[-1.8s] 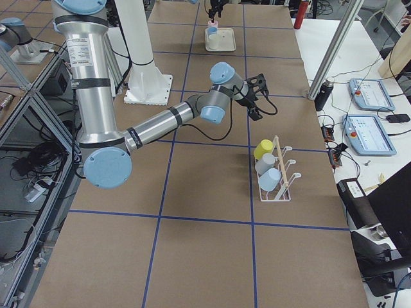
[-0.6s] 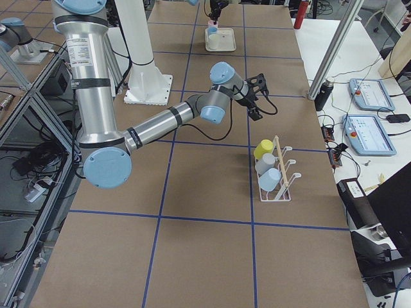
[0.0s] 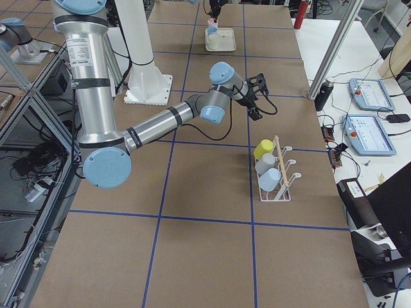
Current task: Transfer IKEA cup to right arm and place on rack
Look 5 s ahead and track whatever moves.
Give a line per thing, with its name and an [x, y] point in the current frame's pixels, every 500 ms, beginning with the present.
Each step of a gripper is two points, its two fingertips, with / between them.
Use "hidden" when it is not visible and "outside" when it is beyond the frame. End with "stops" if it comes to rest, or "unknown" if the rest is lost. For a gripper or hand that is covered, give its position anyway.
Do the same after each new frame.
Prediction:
pink cup: [213, 25] [222, 17] [234, 16] [247, 16] [257, 20] [258, 29] [255, 28] [251, 28] [248, 30] [248, 32] [248, 34]
robot's left gripper: [216, 22]/[215, 22] [224, 12]/[223, 12] [241, 4]/[241, 4] [251, 7]/[251, 7] [252, 26]/[252, 26] [254, 33]/[254, 33] [252, 35]/[252, 34] [247, 34]/[247, 33] [244, 35]/[245, 35] [243, 37]/[243, 36] [243, 40]/[243, 39]
robot's right gripper: [257, 100]/[261, 117] [257, 99]/[261, 116] [258, 95]/[261, 112] [262, 85]/[263, 104] [266, 71]/[264, 90] [267, 50]/[263, 69] [265, 43]/[260, 62] [261, 37]/[257, 56] [259, 32]/[254, 49] stops

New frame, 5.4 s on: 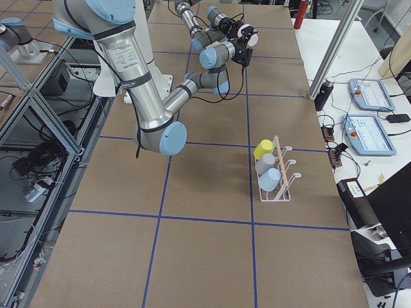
pink cup: [248, 35] [249, 38] [250, 39] [251, 40] [262, 47] [277, 68] [292, 101] [306, 134] [306, 150] [305, 163] [304, 167]
robot's left gripper: [243, 40]/[244, 40] [244, 43]/[245, 43] [244, 44]/[244, 43] [242, 47]/[246, 40] [239, 49]/[247, 33] [241, 49]/[245, 34] [240, 46]/[240, 35] [236, 35]/[235, 28] stops
robot's right gripper: [257, 31]/[252, 48] [257, 31]/[252, 48] [257, 32]/[253, 48] [258, 33]/[254, 46] [268, 37]/[265, 50] [289, 56]/[286, 70] [305, 96]/[306, 108] [312, 125]/[315, 137] [312, 146]/[316, 158] [310, 156]/[315, 168] [309, 161]/[313, 173]

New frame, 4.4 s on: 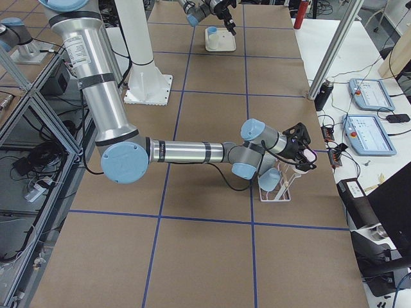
pink cup: [305, 162] [304, 166] [303, 170] [301, 173] [298, 175] [294, 178] stops
robot's left gripper: [235, 34]/[234, 27] [235, 34]/[235, 27] [235, 34]/[234, 27] [235, 35]/[234, 27] [234, 34]/[234, 27] [235, 25]/[233, 21] [229, 13]/[226, 12] [222, 12]/[217, 15] [214, 21]/[209, 25] [211, 24]/[206, 29] [216, 21]/[210, 26]
robot's right gripper: [310, 154]/[315, 167] [309, 160]/[313, 172] [308, 163]/[313, 176] [307, 161]/[312, 178] [306, 154]/[313, 172] [306, 134]/[312, 153] [292, 100]/[294, 121] [280, 85]/[279, 106] [272, 78]/[270, 99] stops

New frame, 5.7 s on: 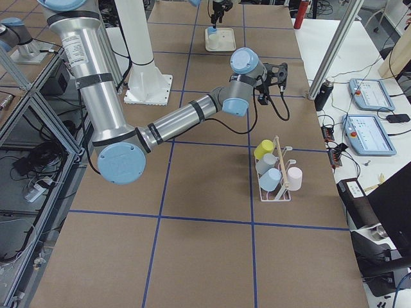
light blue cup: [212, 33] [212, 33] [212, 33] [214, 31] [216, 29] [229, 18] [242, 15] [251, 21] [261, 26] [264, 27] [265, 27]
robot's left gripper: [220, 22]/[214, 28] [220, 23]/[214, 28] [218, 26]/[214, 30] [216, 28]/[214, 31] [216, 28]/[216, 28] [229, 12]/[229, 12] [246, 4]/[245, 4] [256, 10]/[256, 10] [258, 24]/[258, 24] [260, 28]/[260, 28] [258, 31]/[258, 31]
robot's right gripper: [271, 79]/[269, 99] [271, 79]/[269, 99] [271, 79]/[269, 100] [271, 79]/[269, 100] [271, 79]/[269, 99] [270, 78]/[268, 98] [267, 77]/[265, 97] [269, 69]/[267, 88] [266, 51]/[261, 71] [265, 40]/[259, 59] [263, 33]/[257, 52]

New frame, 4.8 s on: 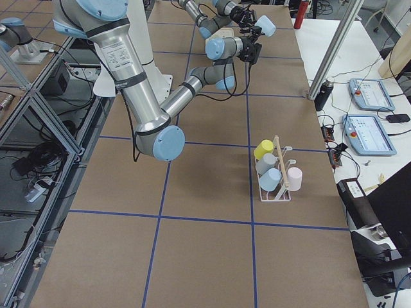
light blue cup: [265, 26] [263, 29] [262, 33] [260, 36] [256, 40] [253, 44] [251, 45] [250, 44] [249, 43] [256, 47] [270, 56]
robot's left gripper: [260, 30]/[260, 29] [255, 30]/[255, 29] [254, 35]/[254, 35] [253, 41]/[253, 40] [250, 46]/[250, 45] [246, 48]/[246, 48] [243, 50]/[244, 49] [242, 50]/[243, 50] [239, 54]/[243, 48] [235, 58]/[244, 41] [236, 57]/[243, 40]
robot's right gripper: [264, 35]/[258, 54] [260, 34]/[254, 51] [258, 35]/[252, 52] [258, 36]/[253, 53] [258, 36]/[253, 53] [259, 37]/[253, 54] [259, 37]/[253, 54] [259, 37]/[253, 53] [259, 39]/[255, 51] [263, 38]/[259, 51] [277, 44]/[273, 58]

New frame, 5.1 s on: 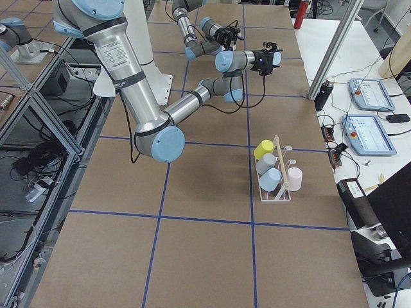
light blue cup: [272, 58] [278, 80] [284, 103] [290, 125] [294, 135] [297, 144] [298, 148] [298, 150] [297, 151] [296, 153] [295, 155]
robot's left gripper: [237, 57]/[243, 40] [242, 57]/[245, 44] [240, 46]/[241, 40] [238, 29]/[237, 26] stops
robot's right gripper: [280, 48]/[277, 62] [291, 67]/[289, 81] [297, 93]/[298, 105] [301, 116]/[303, 127] [307, 135]/[310, 146] [308, 137]/[312, 149] [309, 139]/[313, 151] [310, 142]/[314, 154] [309, 144]/[313, 156] [307, 144]/[311, 156] [305, 147]/[309, 158]

